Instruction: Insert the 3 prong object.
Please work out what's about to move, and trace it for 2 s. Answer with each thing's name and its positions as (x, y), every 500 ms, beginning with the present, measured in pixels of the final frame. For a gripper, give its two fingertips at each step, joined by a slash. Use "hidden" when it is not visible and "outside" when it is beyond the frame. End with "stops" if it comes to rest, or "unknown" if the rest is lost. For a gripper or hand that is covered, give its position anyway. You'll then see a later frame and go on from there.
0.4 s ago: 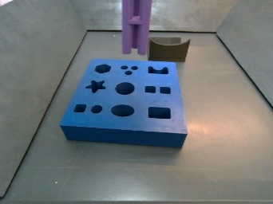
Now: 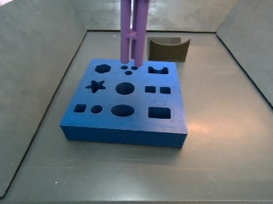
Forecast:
purple three-prong peg: (134, 19) (127, 27) (127, 37) stops
robot gripper: outside (145, 17)/(115, 12) (139, 32)/(118, 24) (135, 33)/(122, 25) (133, 33)/(125, 25)

